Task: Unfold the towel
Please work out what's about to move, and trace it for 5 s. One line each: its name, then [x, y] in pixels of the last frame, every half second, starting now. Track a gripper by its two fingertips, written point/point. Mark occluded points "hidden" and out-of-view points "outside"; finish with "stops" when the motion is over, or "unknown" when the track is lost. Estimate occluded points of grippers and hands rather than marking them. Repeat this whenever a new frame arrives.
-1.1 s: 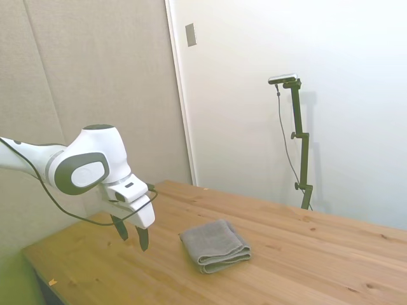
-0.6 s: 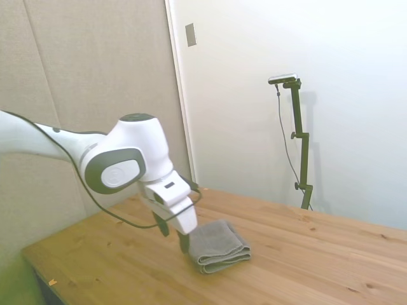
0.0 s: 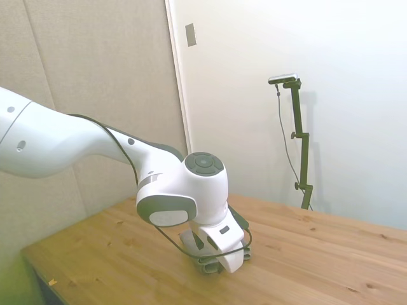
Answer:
gray towel: [216, 245] [216, 245] [216, 245] [216, 245] [224, 247] [234, 251] [243, 254] [248, 254] [248, 252] [234, 250] [223, 249]
gripper: [221, 272]/[203, 249] [221, 265]/[203, 245] [219, 263]/[207, 249] [216, 255]/[213, 252] [221, 247]/[220, 247] [232, 249]/[232, 249] [259, 250]/[259, 250] [262, 235]/[262, 235] [233, 210]/[233, 210] [195, 202]/[195, 202] [177, 208]/[177, 208]

